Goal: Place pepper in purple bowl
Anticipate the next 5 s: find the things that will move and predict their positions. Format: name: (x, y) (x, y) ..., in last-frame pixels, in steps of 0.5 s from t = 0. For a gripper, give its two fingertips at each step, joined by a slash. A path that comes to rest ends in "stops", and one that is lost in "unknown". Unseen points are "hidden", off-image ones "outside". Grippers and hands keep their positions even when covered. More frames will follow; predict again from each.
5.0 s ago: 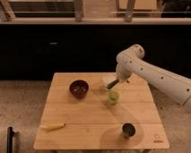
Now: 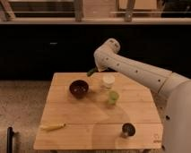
green pepper: (93, 71) (91, 71) (89, 71) (88, 71) (86, 71) (85, 71) (83, 71) (81, 71) (80, 71) (78, 71) (77, 71)
robot's right gripper: (98, 67)/(98, 66) (95, 66)/(95, 65) (93, 66)/(93, 65) (91, 66)/(90, 65) (90, 66)/(89, 65) (87, 65)/(87, 64) (85, 65)/(85, 64) (84, 65)/(83, 64) (83, 65)/(83, 64) (82, 65)/(82, 64) (81, 65)/(80, 64)

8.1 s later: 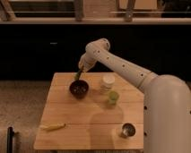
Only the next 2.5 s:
green pepper: (79, 74) (78, 78) (77, 83) (76, 85) (77, 87) (78, 89)
robot's right gripper: (81, 69)/(80, 68) (80, 73)/(79, 73) (78, 77)/(77, 76) (82, 84)/(72, 77) (85, 85)/(70, 74) (85, 84)/(70, 73)

